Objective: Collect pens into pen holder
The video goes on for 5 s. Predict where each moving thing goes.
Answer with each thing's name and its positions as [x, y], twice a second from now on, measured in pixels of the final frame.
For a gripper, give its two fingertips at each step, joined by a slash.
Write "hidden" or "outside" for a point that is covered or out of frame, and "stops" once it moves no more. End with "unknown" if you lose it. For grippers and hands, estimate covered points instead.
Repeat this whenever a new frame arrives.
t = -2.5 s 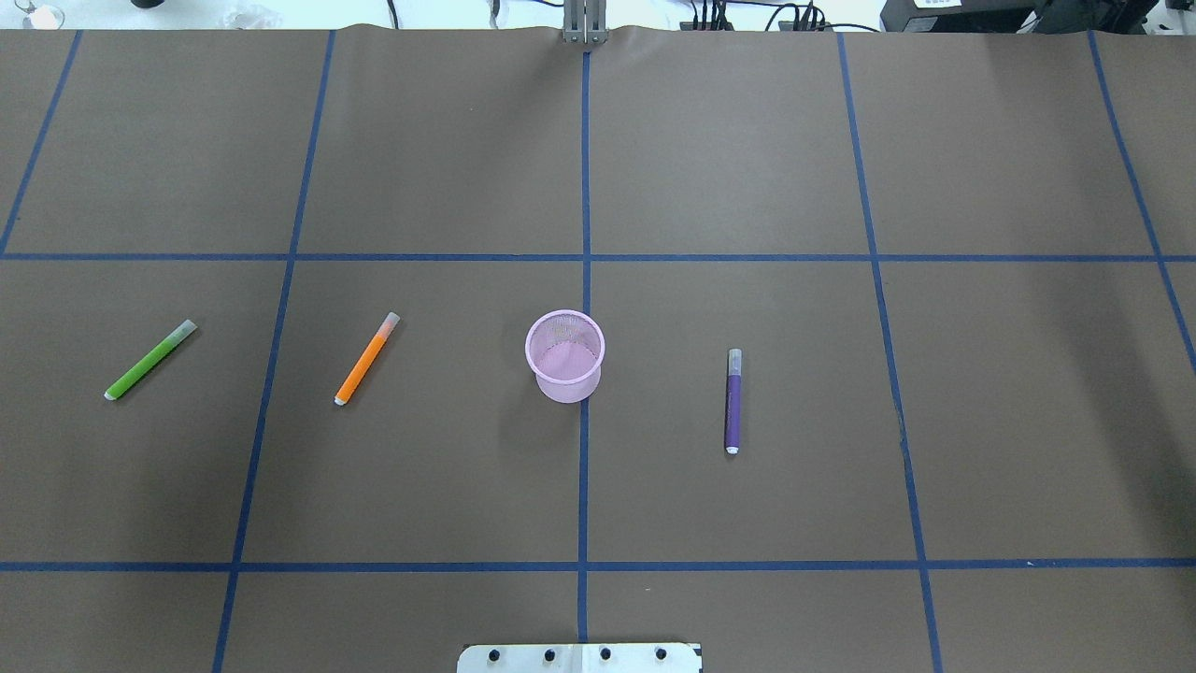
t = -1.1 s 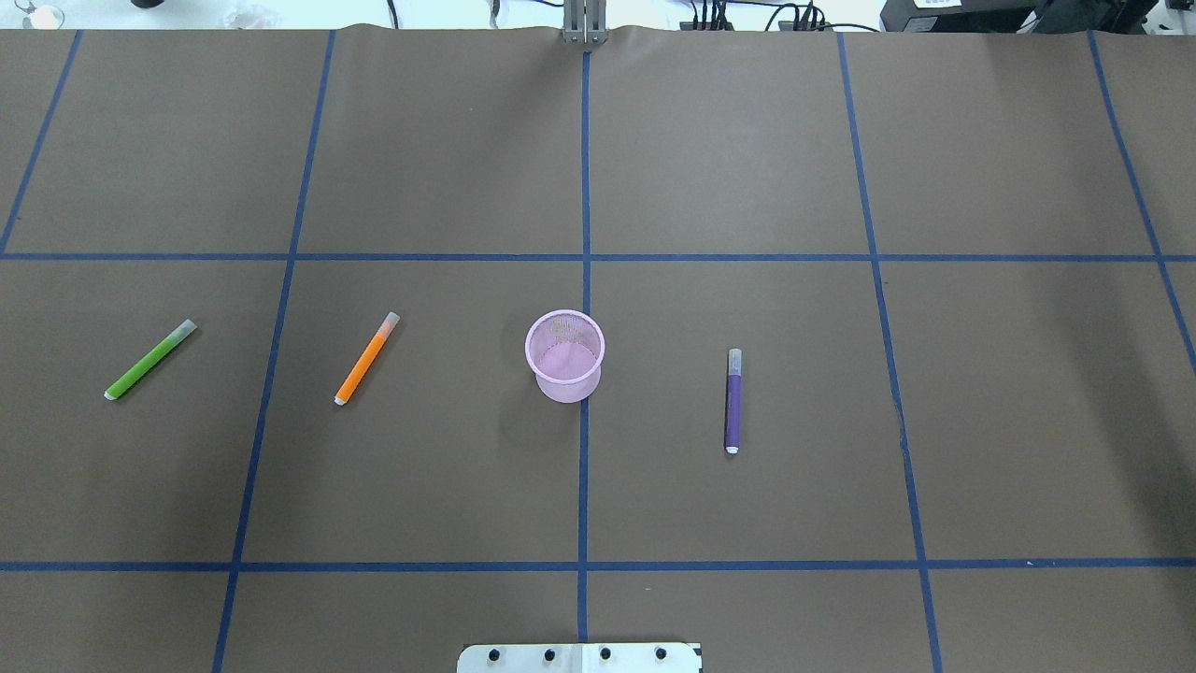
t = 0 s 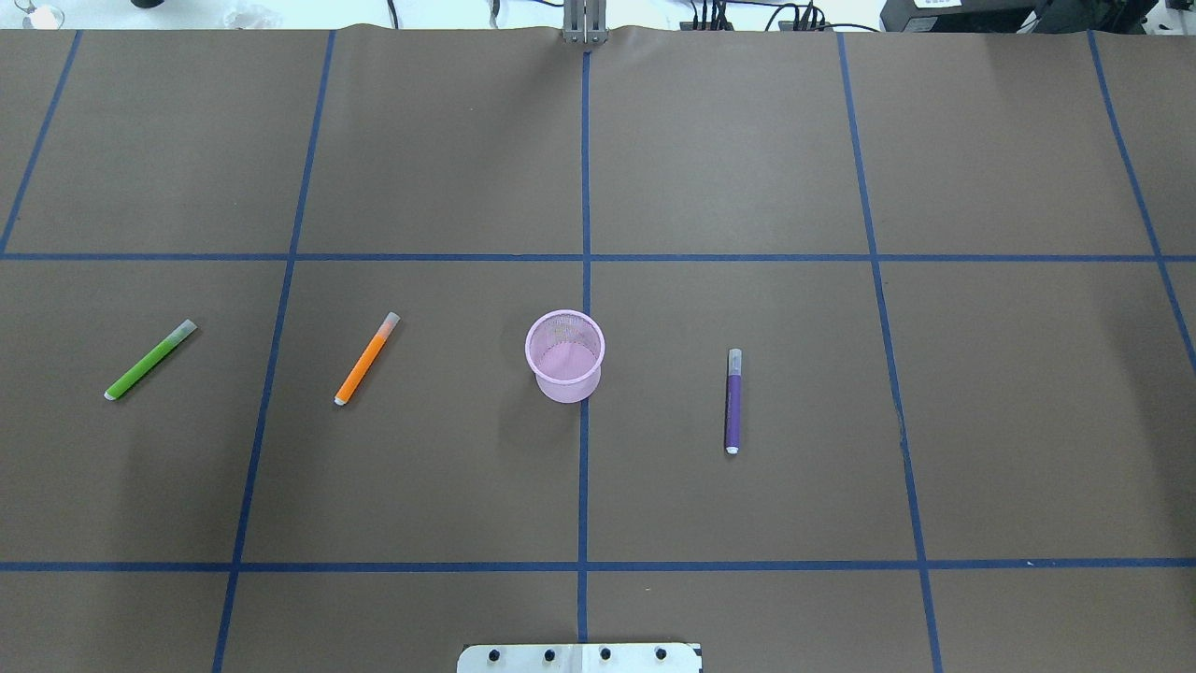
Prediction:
yellow pen: hidden hidden hidden hidden hidden hidden hidden hidden [1125, 252] [1005, 247] [839, 241]
robot's left gripper: outside outside outside outside outside outside outside outside outside/[15, 261] [122, 269]/[180, 280] [229, 321]/[280, 342]
robot's right gripper: outside outside outside outside outside outside outside outside [1136, 248]/[1148, 248] [1024, 221]/[1037, 223] [832, 216]/[845, 220]

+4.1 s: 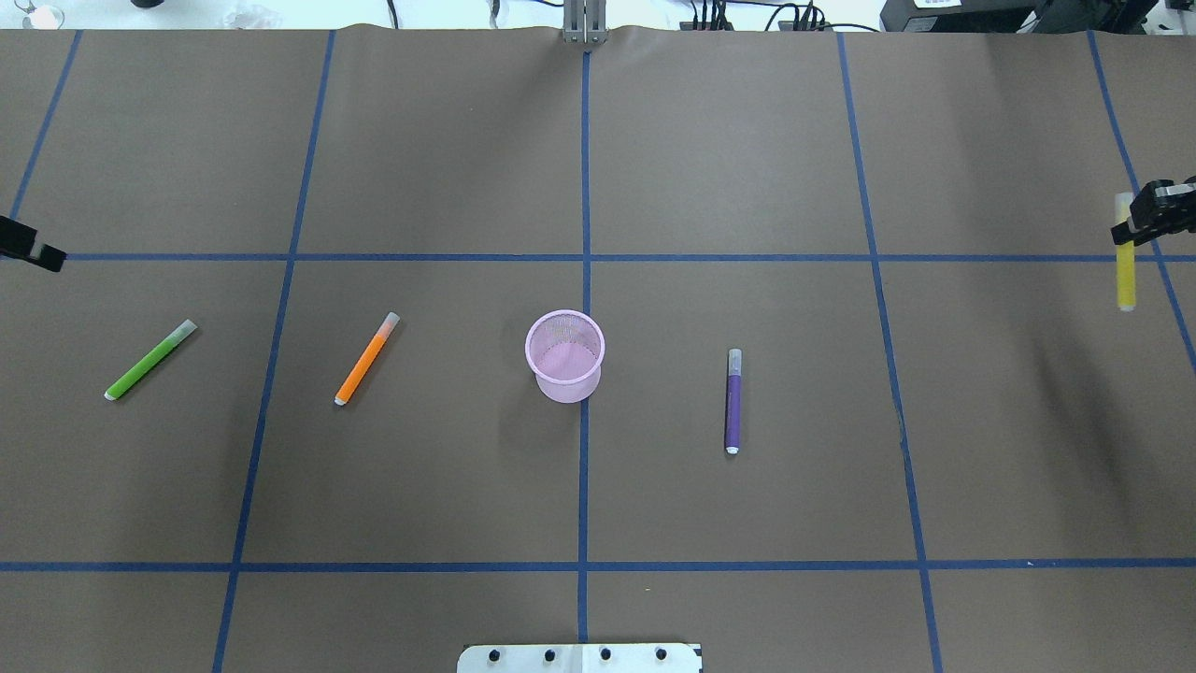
yellow pen: [1125, 252] [959, 246] [797, 241] [677, 263] [626, 282] [599, 310] [581, 337] [572, 348] stops
robot's left gripper: [6, 258]/[64, 265] [165, 286]/[221, 300] [235, 320]/[283, 343] [220, 306]/[265, 334] [208, 302]/[253, 331] [193, 295]/[238, 326] [165, 297]/[210, 332] [143, 310]/[184, 346] [151, 325]/[187, 356] [162, 340]/[187, 363] [166, 347]/[180, 361]
robot's right gripper: [1114, 238]/[1126, 238] [973, 218]/[985, 220] [789, 221]/[802, 226] [677, 243]/[690, 250] [620, 268]/[632, 275] [600, 297]/[613, 304] [581, 302]/[618, 320] [634, 268]/[699, 297] [725, 246]/[791, 265] [780, 233]/[847, 250] [783, 230]/[850, 248]

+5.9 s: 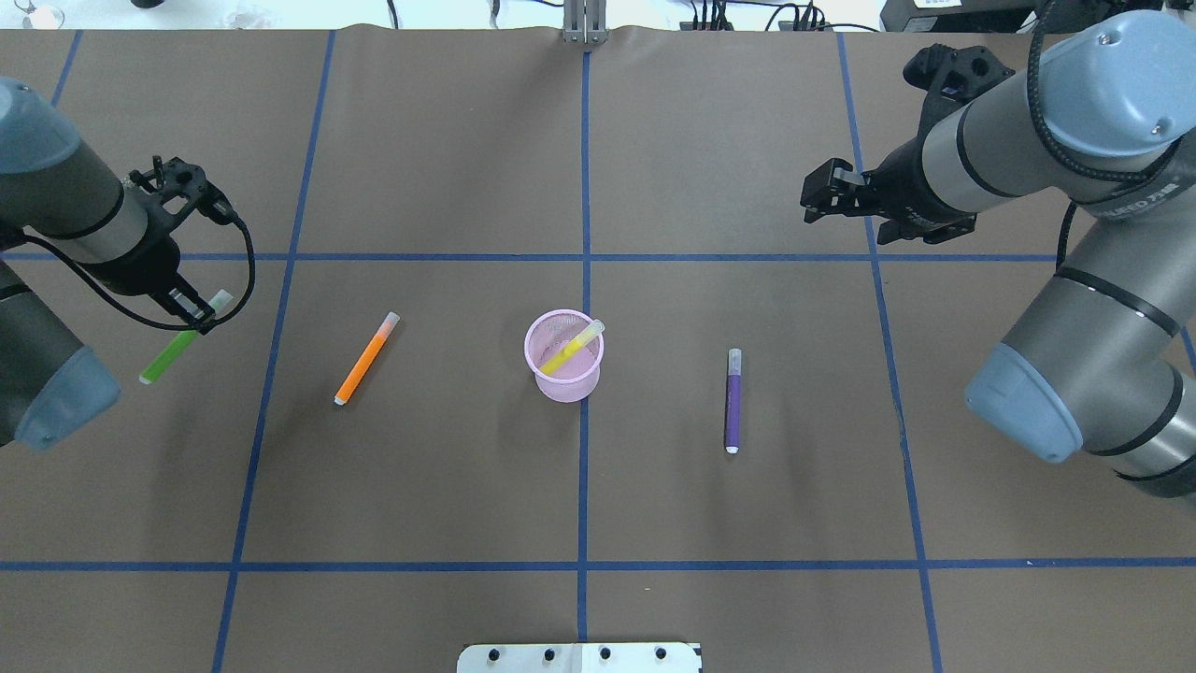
green pen: [187, 336] [338, 287] [485, 287] [559, 289] [577, 287] [570, 296] [554, 309] [550, 329] [550, 340] stops
robot's left gripper: [206, 317]/[215, 325] [348, 263]/[359, 270] [506, 266]/[520, 272] [571, 268]/[585, 271] [582, 264]/[597, 265] [565, 268]/[579, 270] [548, 283]/[562, 285] [549, 289]/[564, 291] [536, 288]/[588, 292] [474, 242]/[552, 246] [393, 217]/[472, 224]
robot's right gripper: [812, 217]/[879, 236] [882, 223]/[950, 235] [932, 227]/[997, 237] [937, 232]/[1003, 242] [935, 232]/[1002, 242] [934, 232]/[1001, 243] [934, 232]/[1001, 243] [934, 232]/[1002, 243] [934, 233]/[1001, 244] [875, 271]/[944, 281] [756, 322]/[822, 333]

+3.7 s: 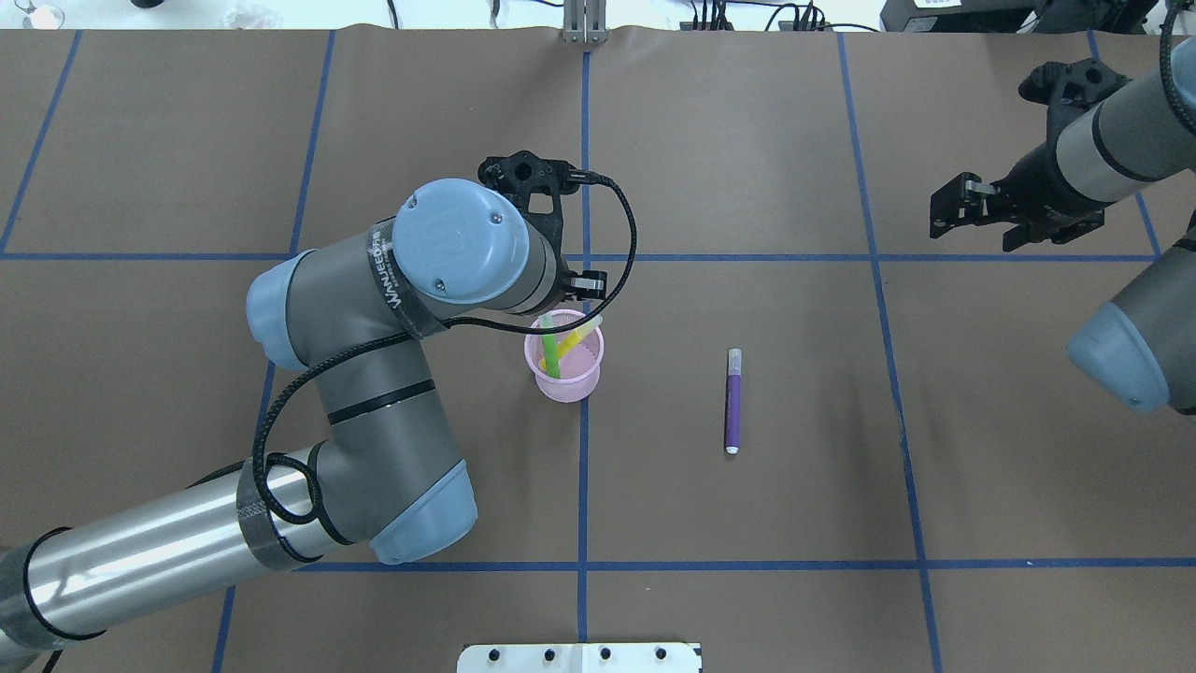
purple pen: [733, 400] [733, 400] [733, 400] [733, 400] [733, 400] [733, 400] [729, 400] [717, 372] [703, 330] hidden hidden
robot's left gripper: [544, 289]/[572, 292] [522, 279]/[591, 284] [428, 222]/[507, 228] [382, 217]/[461, 226] [379, 216]/[458, 225] [377, 216]/[457, 225] [376, 217]/[456, 226] [372, 222]/[451, 231] [354, 228]/[433, 239] [322, 246]/[399, 259] [310, 255]/[386, 268]
robot's right gripper: [934, 232]/[1001, 244] [925, 241]/[993, 252] [810, 292]/[880, 304] [743, 341]/[808, 352] [723, 363]/[786, 372] [713, 385]/[759, 391] [719, 393]/[740, 395] [718, 386]/[731, 387] [700, 328]/[713, 332] [663, 259]/[676, 266] [608, 284]/[621, 291]

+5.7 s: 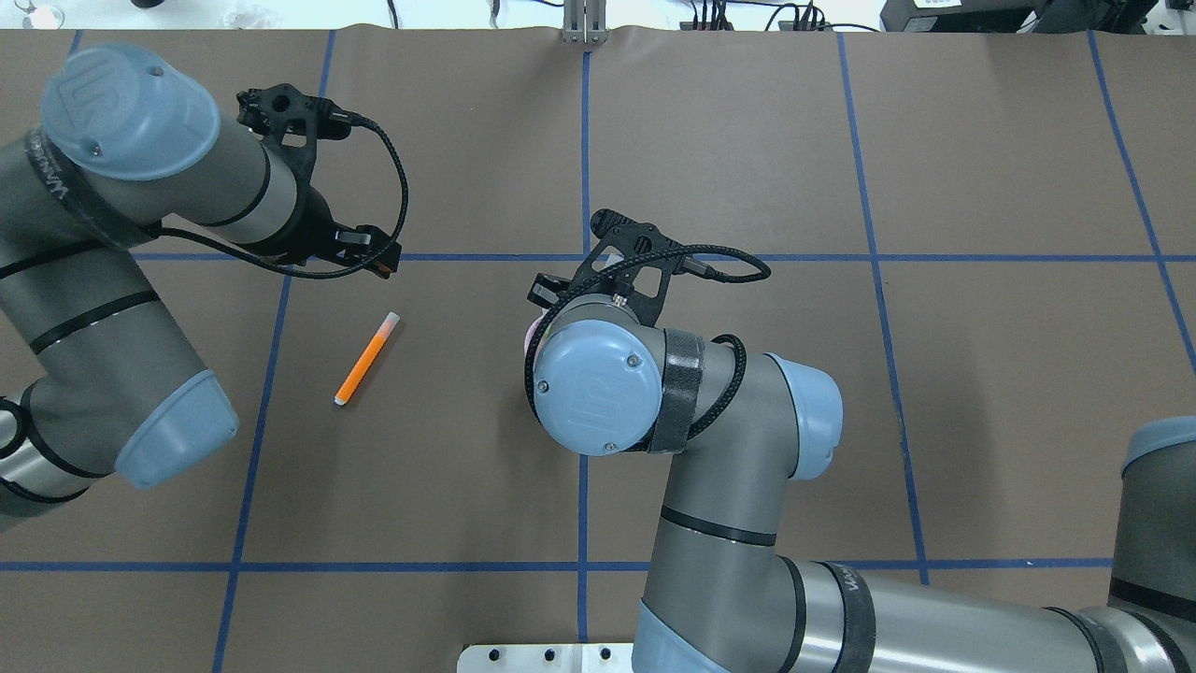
robot's left gripper: [310, 257]/[386, 270] [311, 258]/[387, 271] [308, 263]/[383, 275] [313, 282]/[384, 293] [313, 308]/[373, 333] [334, 310]/[383, 336] [346, 320]/[384, 341] [352, 324]/[386, 343] [354, 327]/[385, 344] [357, 331]/[386, 347] [362, 339]/[386, 352]
robot's right gripper: [589, 299]/[602, 305] [587, 307]/[600, 312] [565, 298]/[612, 318] [623, 273]/[682, 295] [746, 245]/[805, 262] [806, 243]/[867, 257] [813, 247]/[878, 262] stops

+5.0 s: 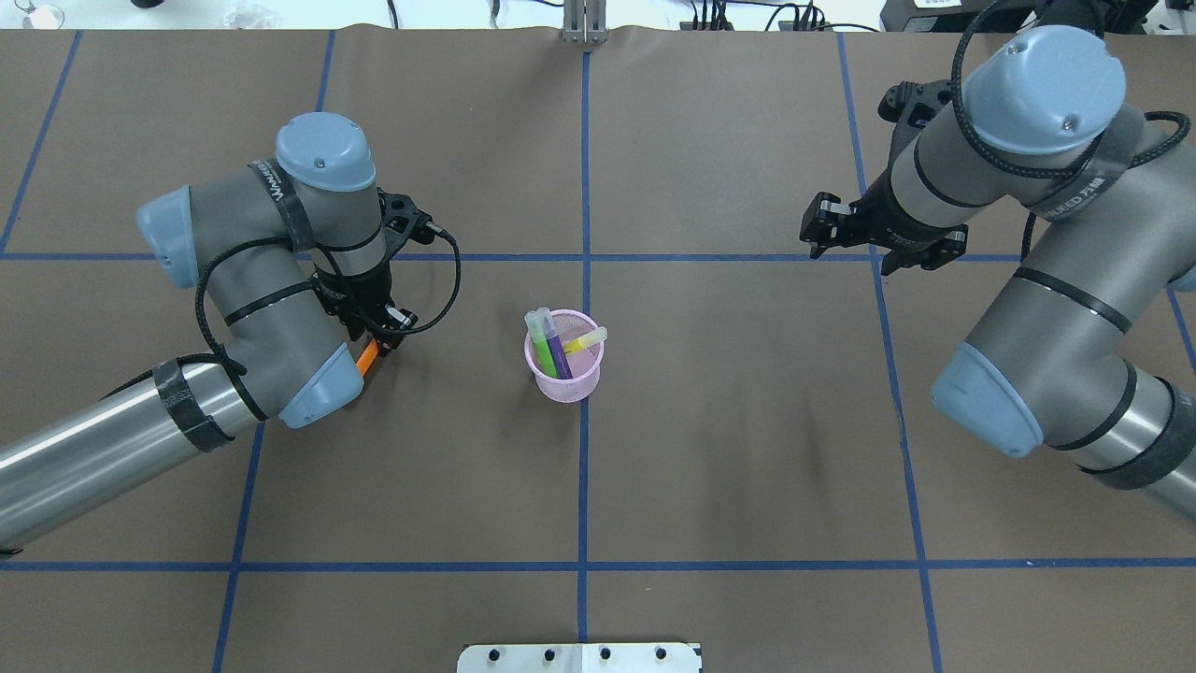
orange pen: [366, 359] [366, 359] [413, 330] [465, 298] [519, 272] [579, 280] [571, 299] [574, 318] [574, 324] [564, 344] [562, 344]
robot's left gripper: [361, 338]/[386, 352] [364, 344]/[385, 355] [379, 346]/[389, 352] [451, 297]/[463, 301] [519, 248]/[532, 250] [586, 262]/[599, 265] [560, 270]/[572, 274] [572, 307]/[585, 311] [573, 311]/[585, 315] [557, 303]/[599, 317] [469, 279]/[539, 301]
robot's right gripper: [816, 253]/[881, 268] [815, 253]/[880, 268] [817, 249]/[882, 264] [834, 233]/[899, 248] [844, 229]/[909, 242] [841, 226]/[904, 240] [841, 227]/[904, 241] [842, 231]/[905, 245] [842, 232]/[905, 246] [844, 230]/[907, 244] [887, 216]/[951, 229]

